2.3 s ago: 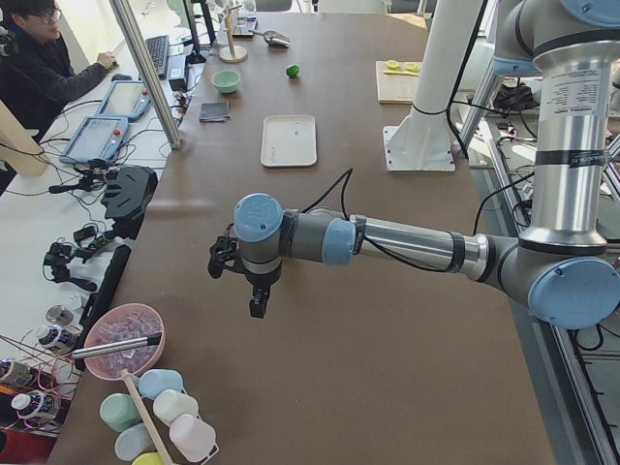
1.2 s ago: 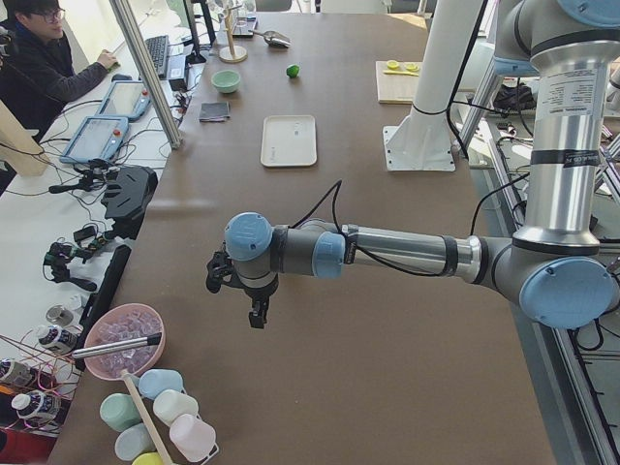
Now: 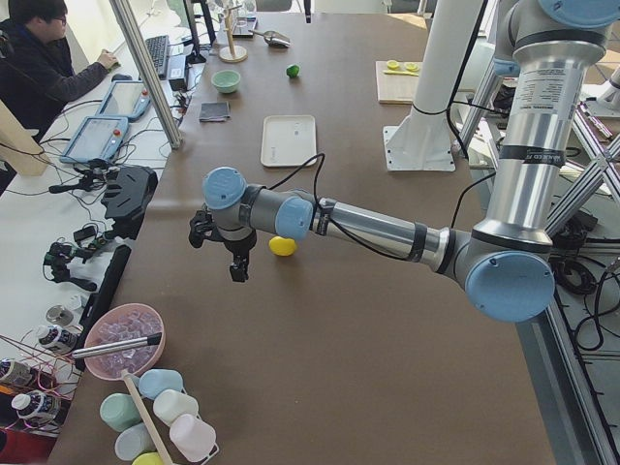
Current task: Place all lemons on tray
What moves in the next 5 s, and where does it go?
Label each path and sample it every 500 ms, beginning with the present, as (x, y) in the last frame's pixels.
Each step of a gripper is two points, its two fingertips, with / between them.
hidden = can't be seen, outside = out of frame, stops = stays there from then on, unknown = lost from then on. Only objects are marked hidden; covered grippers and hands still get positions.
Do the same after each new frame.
yellow lemon: (283, 246) (283, 246) (283, 246) (283, 246) (283, 246) (283, 246) (280, 221) (276, 192) (286, 170) hidden hidden
left gripper: (238, 281)/(242, 276) (248, 256)/(251, 250) (259, 248)/(260, 242) (270, 250)/(271, 244) (276, 254)/(277, 245) (281, 258)/(283, 246) (281, 233)/(282, 222) (281, 203)/(279, 193) (292, 179)/(289, 171) (293, 172)/(288, 165) (284, 177)/(281, 170)
right gripper: (309, 23)/(308, 21) (304, 42)/(303, 39) (301, 53)/(300, 50) (299, 61)/(299, 58) (298, 63)/(298, 60) (298, 63)/(298, 60) (298, 63)/(298, 60) (298, 63)/(298, 60) (296, 64)/(296, 61) (294, 66)/(294, 63) (292, 68)/(292, 65)

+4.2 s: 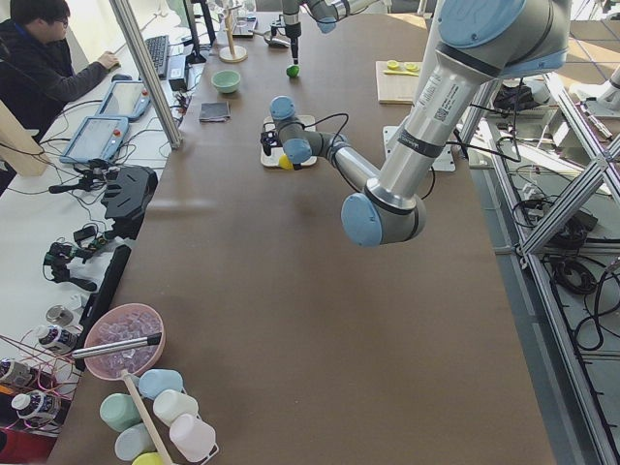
yellow lemon: (290, 162) hidden hidden hidden hidden (299, 152) stops
green lemon: (293, 71) (293, 71) (293, 71) (293, 71) (293, 71) (293, 71) (293, 71) (293, 71) (292, 69) (292, 69) (294, 93)
left gripper: (297, 170)/(293, 162) (289, 174)/(285, 167) (281, 179)/(278, 172) (273, 184)/(270, 178) (266, 205)/(264, 198) (258, 226)/(258, 219) (255, 235)/(256, 228) stops
right gripper: (295, 65)/(295, 62) (294, 67)/(294, 64) (292, 69)/(292, 65) (290, 71)/(290, 67) (290, 73)/(290, 68) (290, 75)/(290, 70) (292, 76)/(292, 71) (293, 77)/(293, 72) (292, 75)/(291, 70) (290, 75)/(289, 70) (292, 96)/(291, 91)

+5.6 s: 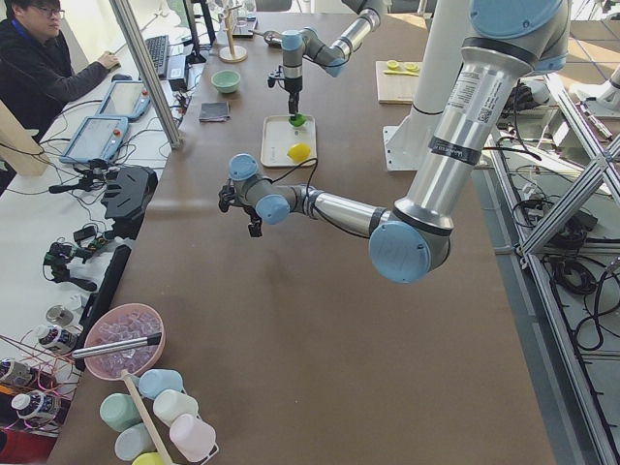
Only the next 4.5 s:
left gripper: (255, 236)/(256, 230) (243, 245)/(244, 238) (232, 257)/(234, 249) (231, 300)/(235, 292) (231, 334)/(235, 325) (231, 334)/(235, 325) (226, 331)/(232, 323) (216, 323)/(222, 315) stops
right gripper: (294, 120)/(294, 115) (285, 104)/(285, 99) (279, 86)/(279, 81) (285, 55)/(285, 52) (291, 31)/(291, 28) (296, 29)/(295, 26) (298, 28)/(297, 25) (298, 26)/(297, 23) (298, 22)/(298, 19) (299, 17)/(299, 15)

